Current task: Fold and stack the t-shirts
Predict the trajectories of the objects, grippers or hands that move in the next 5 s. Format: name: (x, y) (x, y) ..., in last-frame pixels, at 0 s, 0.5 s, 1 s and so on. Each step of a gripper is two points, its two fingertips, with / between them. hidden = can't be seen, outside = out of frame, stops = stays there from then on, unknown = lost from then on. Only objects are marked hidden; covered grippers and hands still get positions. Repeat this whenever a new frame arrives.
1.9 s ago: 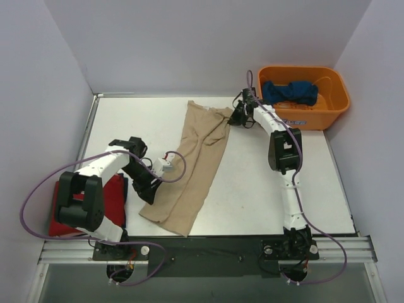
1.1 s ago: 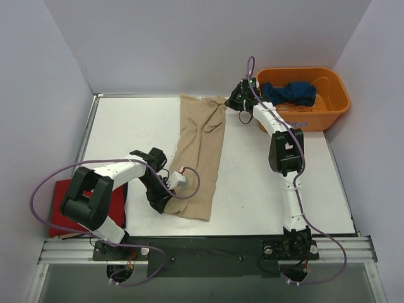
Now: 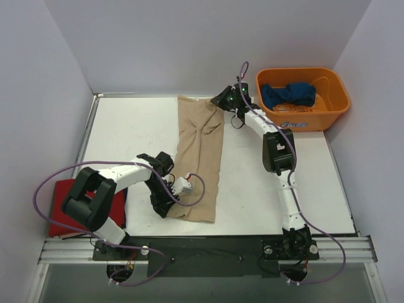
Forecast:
tan t-shirt: (198, 159) (198, 159) (198, 159) (198, 159) (198, 159) (198, 159) (200, 161) (204, 165) (204, 167) (203, 164) (203, 153)
robot's left gripper: (164, 211)/(165, 217) (164, 211)/(165, 217) (164, 211)/(165, 217) (164, 205)/(166, 212) (154, 194)/(158, 202) (154, 186)/(158, 196) (168, 201)/(168, 213) (184, 221)/(176, 233) (184, 230)/(184, 230) (184, 204)/(184, 204) (185, 157)/(185, 157)
robot's right gripper: (210, 101)/(211, 102) (202, 108)/(203, 109) (212, 96)/(213, 97) (215, 99)/(216, 101) (212, 139)/(225, 143) (212, 216)/(223, 217) (223, 224)/(225, 224) (227, 226)/(231, 227) (225, 232)/(227, 232) (223, 211)/(224, 211) (219, 160)/(220, 161)

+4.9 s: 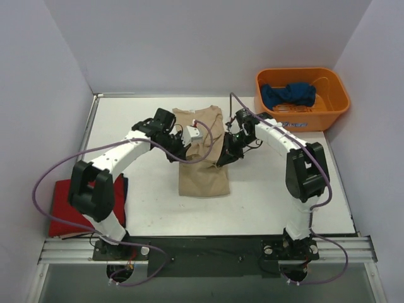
tan t-shirt: (203, 153) (203, 150) (203, 150) (203, 150) (204, 149) (208, 148) (208, 148) (208, 148) (208, 153) (204, 171) (196, 186)
robot's left gripper: (185, 160)/(185, 160) (186, 150)/(186, 150) (173, 134)/(181, 141) (198, 158)/(199, 161) (189, 151)/(191, 152) (176, 140)/(178, 141) (201, 165)/(202, 178) (192, 184)/(191, 192) (186, 186)/(186, 186) (172, 211)/(172, 211) (165, 186)/(165, 186)
robot's right gripper: (218, 164)/(219, 165) (222, 154)/(223, 154) (228, 143)/(234, 145) (226, 168)/(228, 168) (215, 153)/(216, 154) (223, 152)/(225, 152) (235, 169)/(247, 174) (235, 185)/(239, 187) (237, 195)/(239, 196) (232, 219)/(234, 219) (225, 186)/(227, 187)

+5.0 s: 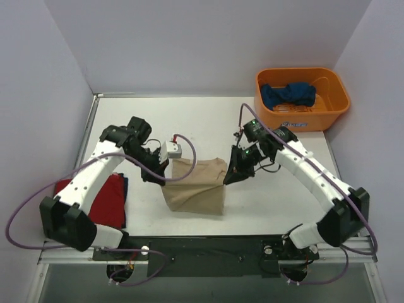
tan t-shirt: (196, 187) (199, 178) (201, 175) (201, 175) (201, 174) (200, 173) (199, 171) (200, 171) (202, 169) (207, 164) (210, 160)
robot's left gripper: (165, 184)/(165, 184) (177, 155)/(177, 155) (175, 142)/(180, 145) (177, 154)/(183, 155) (183, 149)/(185, 149) (183, 141)/(183, 141) (178, 141)/(185, 143) (174, 158)/(180, 162) (174, 186)/(179, 189) (182, 193)/(182, 193) (171, 139)/(177, 141)
robot's right gripper: (224, 183)/(226, 183) (228, 155)/(230, 156) (228, 148)/(238, 152) (225, 178)/(235, 181) (220, 193)/(224, 195) (223, 198)/(225, 198) (224, 187)/(229, 190) (223, 145)/(230, 147) (223, 151)/(225, 152) (228, 138)/(229, 139) (227, 131)/(240, 135)

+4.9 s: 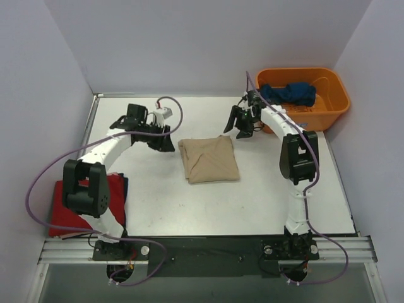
tan t-shirt: (210, 160) (210, 160) (210, 160) (211, 160) (206, 159) (199, 158) (198, 157) (198, 157) (196, 158) (195, 161) (196, 161)
robot's left gripper: (171, 148)/(176, 150) (182, 140)/(188, 140) (186, 140)/(191, 140) (191, 140)/(191, 140) (185, 141)/(185, 141) (177, 139)/(177, 139) (176, 134)/(177, 134) (164, 147)/(177, 146) (174, 158)/(174, 158) (169, 160)/(179, 158) (176, 158)/(187, 156)
robot's right gripper: (225, 132)/(236, 137) (195, 169)/(204, 164) (189, 181)/(197, 176) (193, 183)/(194, 182) (195, 192)/(197, 191) (190, 199)/(197, 195) (224, 155)/(237, 158) (217, 157)/(225, 160) (217, 163)/(219, 164) (215, 170)/(221, 173) (216, 162)/(224, 165)

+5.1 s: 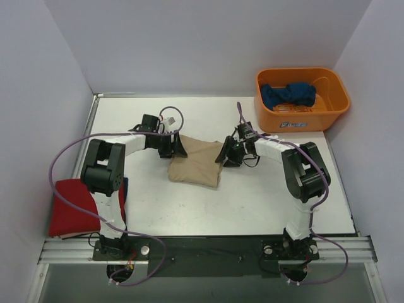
tan t-shirt: (196, 161) (183, 171) (155, 182) (121, 188) (86, 194) (77, 197) (73, 196) (69, 196) (66, 196) (66, 196) (76, 199)
robot's left gripper: (178, 158)/(187, 156) (178, 164)/(178, 164) (138, 179)/(138, 179) (102, 171)/(102, 171) (72, 180)/(72, 180) (61, 192)/(61, 192) (47, 186)/(62, 190) (89, 185)/(97, 191) (85, 215)/(95, 223) (90, 211)/(90, 211) (100, 205)/(102, 206)
robot's right gripper: (216, 162)/(223, 165) (225, 163)/(233, 167) (235, 166)/(245, 169) (237, 166)/(246, 168) (239, 167)/(248, 170) (240, 169)/(250, 171) (240, 169)/(249, 171) (236, 171)/(246, 173) stops

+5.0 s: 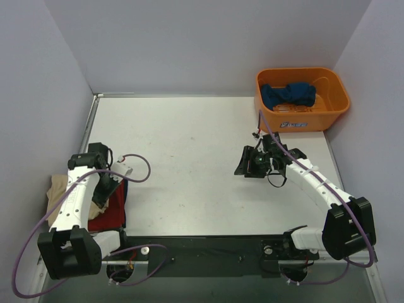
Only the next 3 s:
robot's left gripper: (100, 205)/(102, 207) (92, 180)/(101, 187) (65, 184)/(65, 184) (57, 189)/(57, 189) (82, 152)/(82, 153) (142, 159)/(155, 172) (135, 168)/(154, 175)
robot's right gripper: (235, 173)/(244, 175) (236, 172)/(245, 174) (235, 168)/(244, 170) (236, 167)/(245, 169) (247, 160)/(257, 162) (269, 160)/(282, 165) (272, 171)/(292, 175)

